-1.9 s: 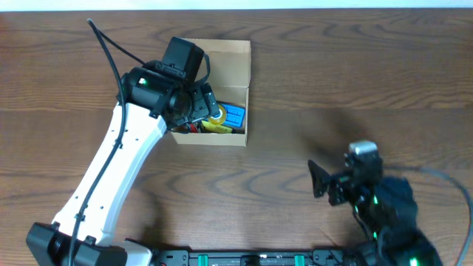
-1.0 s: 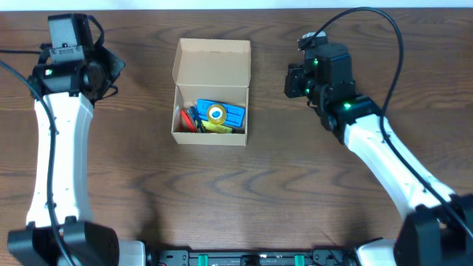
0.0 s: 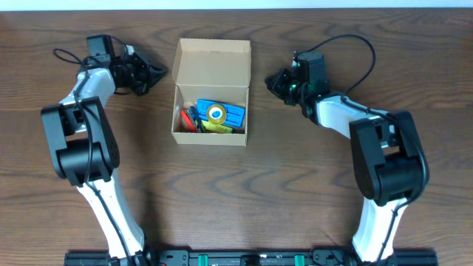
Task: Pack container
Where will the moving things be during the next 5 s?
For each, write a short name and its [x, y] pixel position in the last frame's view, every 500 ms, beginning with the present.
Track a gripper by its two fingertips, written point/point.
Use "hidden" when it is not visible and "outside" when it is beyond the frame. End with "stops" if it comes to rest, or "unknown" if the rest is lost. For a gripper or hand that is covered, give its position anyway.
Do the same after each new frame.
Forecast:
cardboard box with hinged lid: [211, 92] [212, 89] [212, 88] [210, 93] [209, 107] [208, 115] stops
robot's left gripper: [167, 71]/[167, 70] [186, 65]/[186, 64] [184, 54]/[184, 53] [184, 53]/[184, 53] [183, 82]/[183, 81] [171, 102]/[171, 102] [164, 92]/[164, 91] [154, 80]/[155, 80] [150, 86]/[158, 82] [138, 96]/[168, 79] [119, 79]/[157, 70]
robot's right gripper: [266, 79]/[266, 79] [250, 61]/[250, 61] [244, 59]/[244, 59] [245, 58]/[245, 58] [238, 67]/[238, 67] [222, 91]/[222, 91] [214, 109]/[214, 109] [211, 116]/[211, 116] [206, 112]/[207, 112] [215, 88]/[249, 79] [283, 104]/[322, 84]

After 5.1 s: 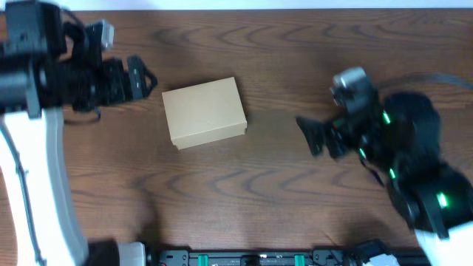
robot's left gripper: [117, 92]/[156, 84] [127, 167]/[166, 165] [123, 203]/[162, 200] [101, 187]/[143, 179] [114, 183]/[152, 179] [119, 184]/[155, 181] stops
robot's right gripper: [300, 122]/[339, 101] [321, 174]/[362, 151] [321, 194]/[359, 173] [321, 199]/[359, 178] [321, 199]/[359, 179] [321, 199]/[359, 179] [321, 199]/[359, 179] [327, 187]/[368, 169] [330, 176]/[369, 170] [328, 179]/[365, 178] [328, 179]/[365, 178]

